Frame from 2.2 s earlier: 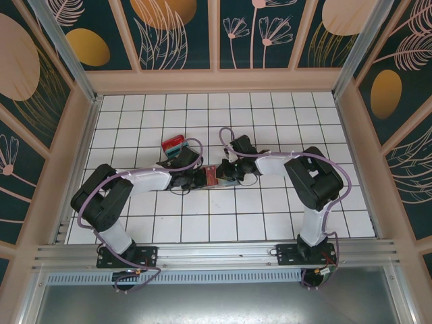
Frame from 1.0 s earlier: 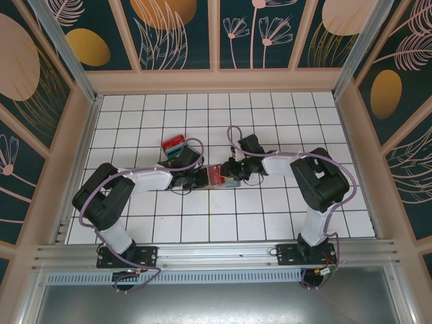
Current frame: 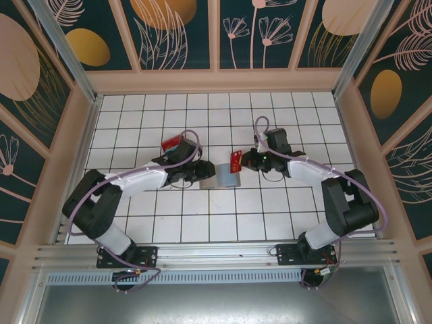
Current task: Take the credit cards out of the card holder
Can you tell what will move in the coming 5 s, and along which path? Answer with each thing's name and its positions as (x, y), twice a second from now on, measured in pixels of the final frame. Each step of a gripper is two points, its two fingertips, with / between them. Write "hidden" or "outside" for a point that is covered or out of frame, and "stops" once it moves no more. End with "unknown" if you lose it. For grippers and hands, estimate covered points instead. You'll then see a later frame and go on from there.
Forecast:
red credit card: (236, 162) (228, 150) (219, 150) (216, 149) (209, 147) hidden hidden hidden hidden hidden hidden
robot's left gripper: (206, 174)/(213, 172) (211, 157)/(215, 153) (214, 155)/(216, 151) (213, 150)/(213, 150) (204, 146)/(204, 146) (178, 143)/(178, 144) (170, 141)/(171, 141) (172, 142)/(172, 142) (173, 141)/(174, 141) (174, 141)/(174, 141) (174, 146)/(174, 146)
robot's right gripper: (240, 162)/(240, 162) (232, 150)/(232, 150) (226, 152)/(226, 152) (226, 151)/(226, 151) (223, 150)/(233, 155) (226, 152)/(238, 156) (229, 152)/(242, 155) stops

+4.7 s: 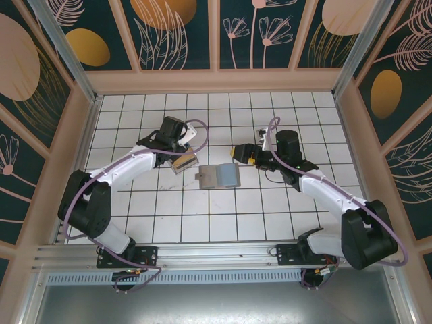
robot's left gripper: (175, 141)/(176, 142) (172, 144)/(173, 146) (168, 141)/(173, 147) (161, 131)/(168, 137) (151, 130)/(164, 131) (156, 142)/(172, 138) (161, 143)/(176, 139) (163, 142)/(179, 138) (158, 140)/(177, 134) (172, 155)/(186, 148) (198, 175)/(210, 169)
robot's right gripper: (232, 152)/(244, 157) (231, 153)/(243, 157) (231, 152)/(243, 157) (231, 152)/(243, 157) (231, 153)/(243, 158) (231, 153)/(243, 158) (231, 153)/(243, 158) (230, 153)/(242, 159) (231, 154)/(243, 159) (237, 163)/(243, 165) (237, 170)/(240, 171)

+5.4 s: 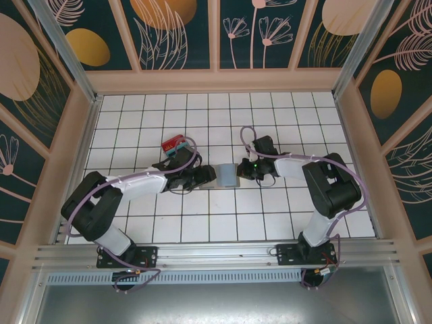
robot's left gripper: (201, 182)/(213, 176) (202, 181)/(215, 175) (202, 182)/(215, 177) (209, 181)/(222, 176) (214, 176)/(227, 172) (213, 173)/(224, 170) (228, 169)/(235, 167) (208, 172)/(208, 172) (204, 178)/(205, 178) stops
robot's right gripper: (238, 174)/(238, 174) (238, 174)/(238, 174) (237, 174)/(237, 174) (237, 174)/(237, 174) (234, 173)/(239, 174) (237, 161)/(243, 163) (237, 160)/(243, 162) (228, 163)/(231, 164) (217, 172)/(219, 173) (216, 175)/(220, 176) (218, 176)/(218, 176)

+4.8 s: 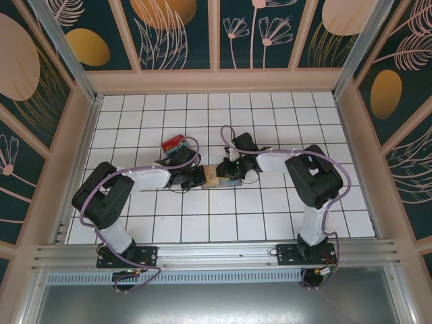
gold credit card: (211, 176) (211, 176) (219, 173) (219, 173) (231, 168) (227, 155) (222, 152) (220, 150) (213, 145) hidden hidden
robot's left gripper: (203, 181)/(204, 181) (203, 181)/(204, 181) (204, 180)/(204, 180) (204, 180)/(204, 180) (199, 178)/(206, 175) (208, 157)/(214, 152) (212, 152)/(215, 148) (213, 151)/(213, 150) (209, 145)/(210, 145) (187, 142)/(188, 142) (179, 147)/(179, 147)
robot's right gripper: (217, 176)/(219, 177) (219, 176)/(219, 176) (223, 173)/(227, 174) (225, 173)/(225, 174) (236, 167)/(236, 167) (233, 155)/(234, 155) (229, 152)/(229, 152) (227, 151)/(227, 151) (223, 149)/(232, 155) (229, 150)/(241, 155) (234, 151)/(247, 156)

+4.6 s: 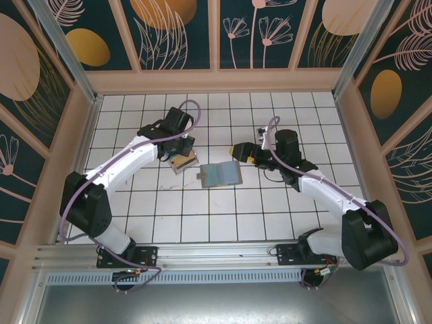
robot's left gripper: (184, 144)/(185, 144) (179, 149)/(179, 149) (183, 152)/(183, 152) (183, 155)/(183, 156) (185, 153)/(185, 154) (183, 153)/(184, 154) (182, 154)/(182, 155) (185, 152)/(185, 152) (176, 153)/(182, 159) (165, 136)/(184, 144) (174, 154)/(191, 154)
robot's right gripper: (231, 151)/(243, 155) (235, 151)/(247, 156) (235, 151)/(248, 156) (235, 152)/(248, 157) (236, 153)/(248, 158) (236, 153)/(248, 158) (235, 153)/(248, 158) (235, 152)/(248, 158) (235, 152)/(248, 158) (238, 154)/(247, 158) (240, 166)/(245, 167)

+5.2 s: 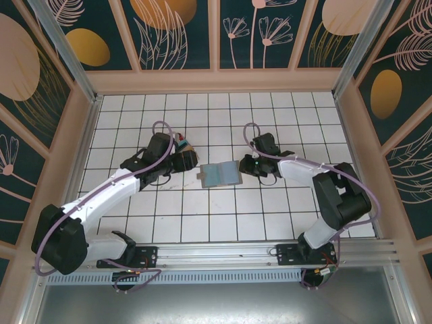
robot's left gripper: (178, 162)/(194, 158) (190, 173)/(204, 166) (196, 179)/(209, 171) (200, 178)/(213, 171) (202, 181)/(215, 174) (219, 172)/(231, 166) (208, 173)/(221, 168) (200, 173)/(205, 171) (198, 184)/(201, 182) stops
robot's right gripper: (241, 168)/(245, 169) (241, 174)/(242, 174) (240, 174)/(240, 174) (239, 175)/(239, 175) (239, 175)/(239, 175) (238, 176)/(238, 176) (238, 175)/(238, 176) (236, 170)/(241, 171) (229, 174)/(234, 175) stops

